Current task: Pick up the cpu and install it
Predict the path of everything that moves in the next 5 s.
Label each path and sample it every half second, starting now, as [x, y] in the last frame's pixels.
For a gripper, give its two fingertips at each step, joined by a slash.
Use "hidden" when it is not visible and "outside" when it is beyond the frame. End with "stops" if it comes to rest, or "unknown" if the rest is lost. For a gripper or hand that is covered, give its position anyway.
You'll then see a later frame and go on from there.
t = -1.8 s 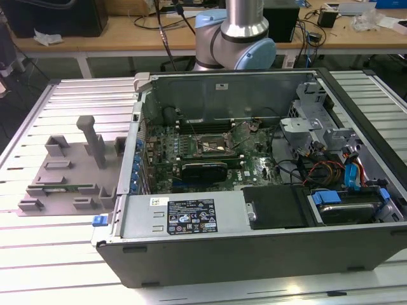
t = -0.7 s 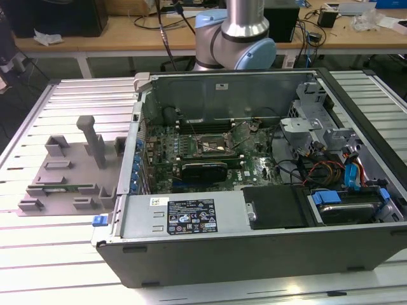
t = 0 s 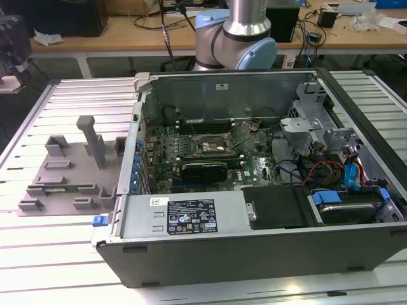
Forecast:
silver square CPU: [8, 85] [18, 84] [31, 83] [47, 83] [64, 82] [82, 81] [100, 81] [118, 80] [135, 79] [153, 78] [175, 78]
gripper: [26, 81]/outside [37, 81]/[10, 82] [51, 81]/[24, 81] [67, 81]/[40, 81] [82, 80]/[55, 81] [97, 80]/[71, 81] [114, 80]/[88, 80] [133, 80]/[107, 80] [153, 79]/[127, 80] [170, 79]/[144, 80] [192, 79]/[166, 79]

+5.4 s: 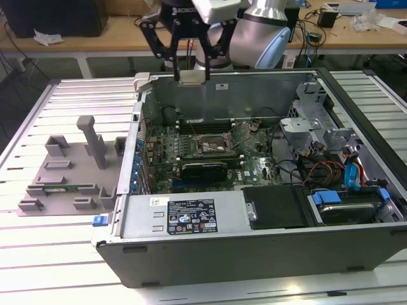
silver square CPU: [192, 78] [197, 78] [201, 81] [204, 85] [205, 89] [206, 94] [207, 99] [207, 104] [208, 109] [209, 112] [209, 116]
gripper: [209, 79]/[183, 79] [212, 79]/[186, 79] [215, 84]/[189, 84] [218, 88]/[193, 89] [218, 92]/[194, 93] [217, 94]/[194, 95] [216, 99]/[194, 101] [217, 106]/[196, 108] [219, 111]/[197, 112] [220, 115]/[199, 116] [220, 117]/[199, 118]

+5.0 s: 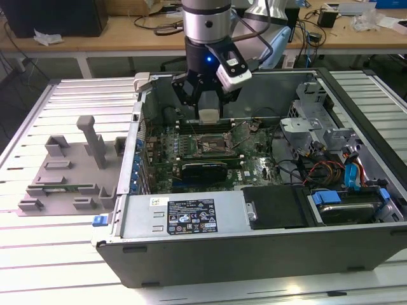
silver square CPU: [209, 116] [210, 119] [210, 122] [211, 123] stops
gripper: [220, 117]/[199, 118] [220, 119]/[201, 121] [221, 123]/[201, 124] [221, 123]/[201, 125] [221, 124]/[201, 125] [221, 124]/[201, 125] [221, 125]/[202, 124] [222, 127]/[203, 124] [222, 128]/[203, 124] stops

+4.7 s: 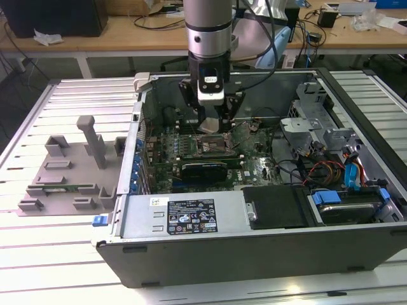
silver square CPU: [210, 125] [209, 126] [209, 127] [209, 127] [209, 128] [209, 129] [209, 130] [210, 131] [211, 133] [212, 136] [212, 137]
gripper: [221, 130]/[204, 123] [221, 131]/[205, 123] [220, 133]/[206, 123] [219, 134]/[207, 124] [218, 135]/[208, 124] [216, 137]/[209, 125] [214, 138]/[210, 125] [213, 139]/[210, 126] [213, 142]/[211, 129] [214, 143]/[212, 131] [214, 145]/[212, 132]

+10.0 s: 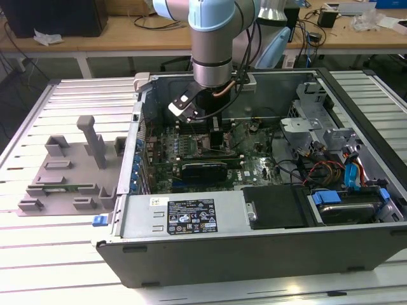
gripper: [215, 151]/[213, 139] [215, 151]/[213, 139] [216, 151]/[214, 139] [216, 152]/[214, 138] [217, 146]/[214, 132] [217, 146]/[215, 132] [216, 142]/[215, 138] [216, 140]/[216, 140] [215, 141]/[215, 141] [214, 143]/[214, 143] [213, 144]/[213, 144]

